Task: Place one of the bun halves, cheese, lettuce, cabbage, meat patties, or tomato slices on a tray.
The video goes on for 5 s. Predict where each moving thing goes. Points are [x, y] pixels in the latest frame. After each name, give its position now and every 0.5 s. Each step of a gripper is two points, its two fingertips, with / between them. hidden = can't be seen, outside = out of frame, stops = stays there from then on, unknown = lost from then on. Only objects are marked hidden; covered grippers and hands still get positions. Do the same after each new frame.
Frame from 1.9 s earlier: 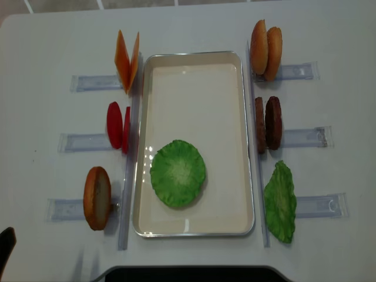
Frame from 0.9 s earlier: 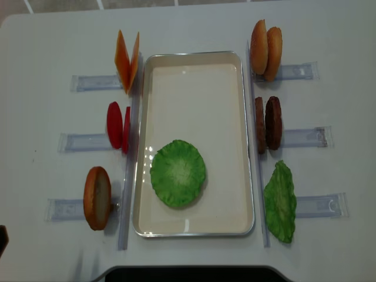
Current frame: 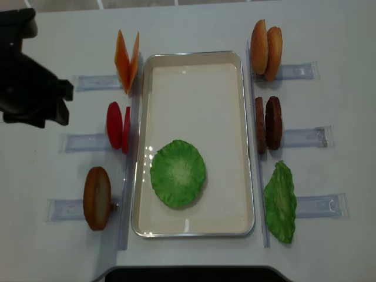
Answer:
red tomato slice: [126, 130] [126, 130] [126, 130] [126, 130] [126, 130] [126, 130] [126, 130] [126, 125] [121, 112] [127, 110] [139, 136]
black robot gripper: [66, 125]/[42, 127] [87, 110]/[62, 111] [116, 117]/[91, 116] [131, 124]/[107, 121] [138, 132]/[115, 127] [137, 137]/[115, 133] [136, 137]/[116, 132] [131, 129]/[122, 127] [123, 114]/[118, 113] [128, 111]/[123, 110] [140, 135]/[136, 135]

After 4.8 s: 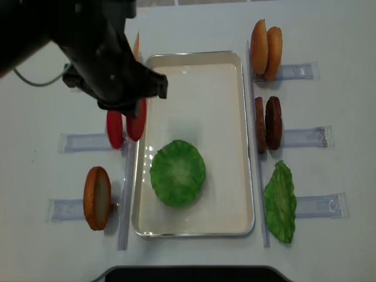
red tomato slice: [136, 117] [145, 161] [164, 157] [171, 148] [172, 153] [175, 163] [175, 165] [174, 167] [173, 170] [172, 173] [171, 176]
black robot gripper: [137, 116]/[133, 116] [146, 161]/[142, 161] [163, 157]/[160, 160] [167, 150]/[164, 154] [168, 155]/[165, 159] [173, 162]/[168, 167] [176, 161]/[165, 170] [179, 160]/[161, 173] [178, 161]/[158, 177] [174, 166]/[155, 180] [172, 159]/[152, 172]

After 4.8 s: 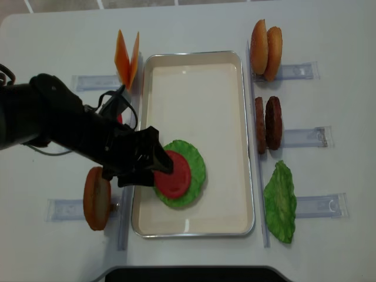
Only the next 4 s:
black robot gripper: [172, 168]/[153, 182] [172, 149]/[152, 162] [139, 110]/[115, 109] [69, 88]/[43, 89] [42, 109]/[15, 108] [5, 231]/[0, 233] [8, 230]/[0, 231] [10, 228]/[0, 230] [12, 227]/[0, 229]

